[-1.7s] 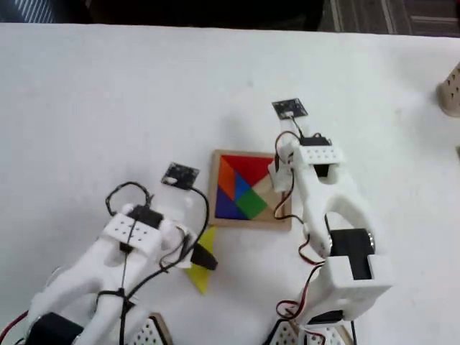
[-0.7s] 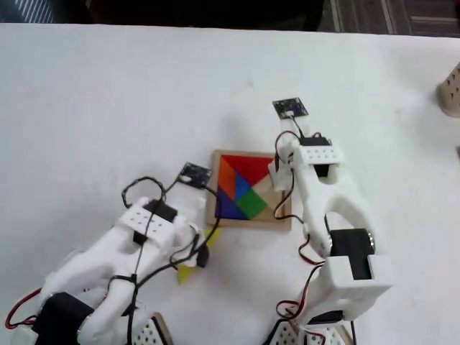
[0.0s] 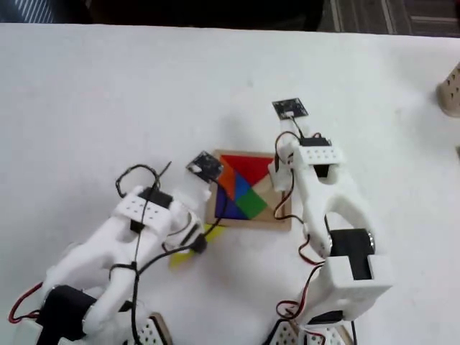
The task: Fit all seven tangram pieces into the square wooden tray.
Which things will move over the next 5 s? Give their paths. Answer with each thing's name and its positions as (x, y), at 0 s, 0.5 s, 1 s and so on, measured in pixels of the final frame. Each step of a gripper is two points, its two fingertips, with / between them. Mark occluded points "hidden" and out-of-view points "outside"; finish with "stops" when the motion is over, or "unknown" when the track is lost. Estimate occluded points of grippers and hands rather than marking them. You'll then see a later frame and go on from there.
yellow triangle tangram piece: (193, 241) (192, 240) (192, 239) (192, 239) (192, 239) (192, 239) (192, 239) (191, 237) (190, 235) (188, 232) (187, 230)
left gripper: (183, 230)/(201, 251) (183, 227)/(200, 254) (183, 225)/(201, 255) (182, 224)/(206, 248) (181, 223)/(209, 242) (182, 224)/(205, 249) (182, 225)/(200, 257) (182, 222)/(198, 255) (182, 220)/(196, 252) (183, 217)/(198, 249) (181, 217)/(194, 253)
right gripper: (296, 183)/(287, 185) (296, 183)/(287, 185) (296, 182)/(287, 184) (303, 181)/(294, 182) (317, 179)/(307, 179) (324, 178)/(315, 177) (332, 178)/(323, 176) stops

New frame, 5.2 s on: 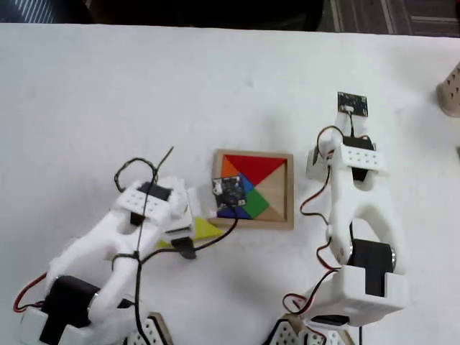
yellow triangle tangram piece: (187, 230) (187, 230) (187, 230) (187, 232) (182, 229) (169, 222) (153, 215) stops
left gripper: (180, 218)/(190, 258) (180, 217)/(193, 257) (181, 216)/(195, 257) (183, 216)/(194, 251) (179, 214)/(193, 241) (161, 208)/(182, 226) (139, 201)/(170, 210) (135, 202)/(171, 213) (130, 204)/(172, 217) (131, 205)/(169, 215) (131, 206)/(166, 212)

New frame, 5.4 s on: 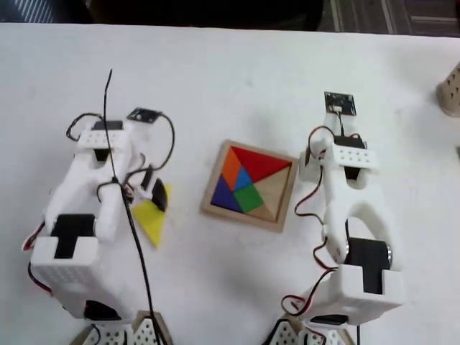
yellow triangle tangram piece: (153, 215) (153, 215) (153, 215) (153, 215) (154, 215) (155, 215) (155, 215) (160, 213) (175, 223) (182, 228) (185, 230)
left gripper: (132, 206)/(163, 211) (132, 209)/(164, 215) (132, 211)/(166, 217) (132, 211)/(178, 213) (133, 210)/(172, 215) (134, 209)/(165, 216) (134, 209)/(165, 216) (142, 206)/(155, 211) (158, 211)/(173, 217) (170, 216)/(185, 225) (176, 221)/(192, 232)

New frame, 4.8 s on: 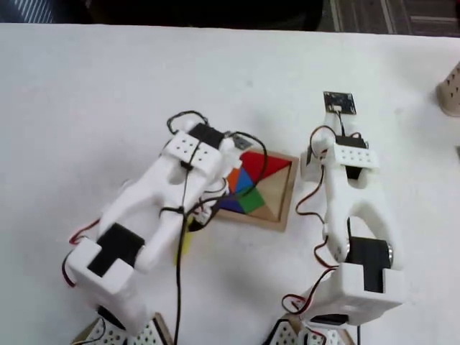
yellow triangle tangram piece: (185, 230) (183, 230) (180, 231) (170, 233) (158, 224) (177, 197) (220, 174) (258, 157) (273, 162) (281, 166) (275, 166)
left gripper: (176, 219)/(192, 230) (175, 223)/(193, 235) (174, 228)/(191, 240) (164, 232)/(181, 243) (152, 223)/(170, 234) (170, 196)/(188, 205) (211, 173)/(230, 179) (247, 154)/(266, 159) (262, 157)/(283, 161) (270, 158)/(292, 164) (260, 155)/(283, 161)
right gripper: (323, 177)/(313, 176) (324, 177)/(315, 176) (324, 177)/(315, 176) (324, 177)/(315, 176) (324, 176)/(315, 175) (326, 176)/(317, 175) (331, 176)/(322, 175) (336, 176)/(326, 175) stops

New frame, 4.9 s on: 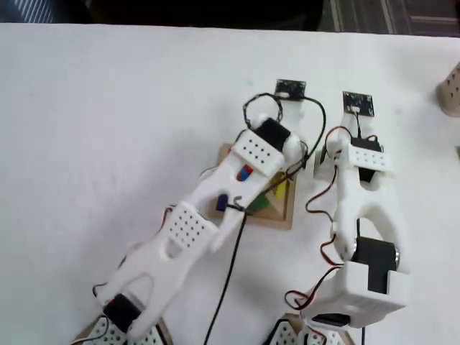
yellow triangle tangram piece: (277, 167) (269, 165) (269, 165) (269, 165) (269, 165) (269, 165) (269, 168) (269, 171) (269, 173) stops
left gripper: (264, 158)/(289, 164) (241, 144)/(259, 149) (221, 132)/(238, 137) (205, 126)/(221, 130) (170, 113)/(187, 117) (162, 135)/(179, 139) (160, 135)/(176, 139) (157, 135)/(174, 139) (155, 134)/(171, 139) (153, 148)/(170, 152) (151, 162)/(168, 165)
right gripper: (336, 176)/(327, 175) (336, 176)/(327, 175) (336, 176)/(327, 175) (336, 176)/(327, 175) (321, 165)/(311, 163) (298, 149)/(288, 147) (291, 152)/(282, 152) (285, 156)/(276, 157) (279, 160)/(270, 162) stops

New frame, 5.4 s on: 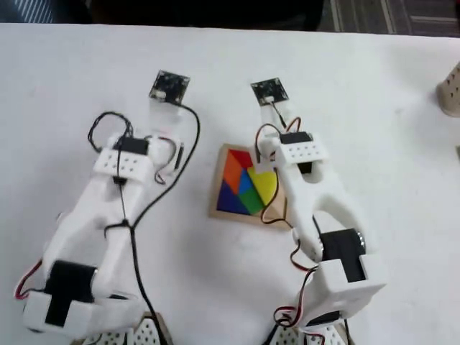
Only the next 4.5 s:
yellow triangle tangram piece: (267, 178) (262, 180) (259, 191) (259, 197) (262, 197) (259, 198) (259, 198) (271, 189) (277, 188) (277, 189)
right gripper: (277, 163)/(268, 165) (272, 167)/(262, 170) (267, 176)/(258, 180) (264, 202)/(256, 206) (270, 211)/(262, 215) (280, 206)/(271, 209) (257, 195)/(249, 198) (277, 182)/(268, 185) (298, 179)/(288, 180) (290, 199)/(281, 201)

